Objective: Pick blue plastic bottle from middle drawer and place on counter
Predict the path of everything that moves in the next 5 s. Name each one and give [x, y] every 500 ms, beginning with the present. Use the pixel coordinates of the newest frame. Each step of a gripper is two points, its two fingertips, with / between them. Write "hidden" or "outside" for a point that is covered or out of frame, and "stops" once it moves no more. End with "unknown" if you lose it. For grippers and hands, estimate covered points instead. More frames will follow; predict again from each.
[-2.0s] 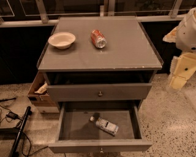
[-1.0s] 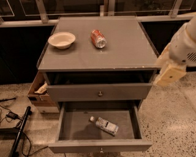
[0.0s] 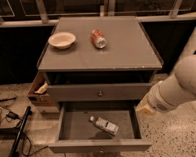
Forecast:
robot gripper with yellow fingers: [138, 112]/[137, 108] [137, 116]/[135, 113] [127, 124]/[126, 121] [119, 128]/[118, 124] [118, 126]/[117, 122] [114, 127]/[114, 122] [107, 128]/[108, 123] [102, 130]/[106, 121] [97, 132]/[103, 119] [97, 131]/[104, 118] [98, 129]/[104, 117]

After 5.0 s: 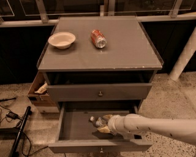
blue-labelled plastic bottle: [105, 126] [105, 126] [105, 125] [105, 125] [106, 125] [106, 122] [107, 115] [107, 117] [107, 117] [104, 115] [104, 114]
robot gripper with yellow fingers: [98, 129]/[104, 117] [99, 131]/[106, 117] [101, 134]/[108, 119] [102, 131]/[108, 119] [103, 131]/[108, 119] [105, 128]/[108, 116] [108, 121]/[109, 108] [108, 124]/[109, 110] [109, 124]/[109, 109] [106, 124]/[105, 107] [106, 123]/[104, 105]

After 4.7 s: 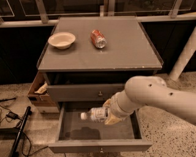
blue-labelled plastic bottle: [103, 114] [104, 113] [105, 102] [105, 85] [105, 69] [103, 67] [99, 61] [96, 57] stops
robot gripper with yellow fingers: [105, 124]/[103, 106] [106, 123]/[104, 105] [106, 111]/[106, 93] [106, 93]/[107, 76] [105, 77]/[107, 61] [104, 75]/[105, 59] [100, 68]/[102, 53] [96, 63]/[98, 49] [96, 62]/[97, 48] [96, 63]/[97, 47] [96, 65]/[97, 47]

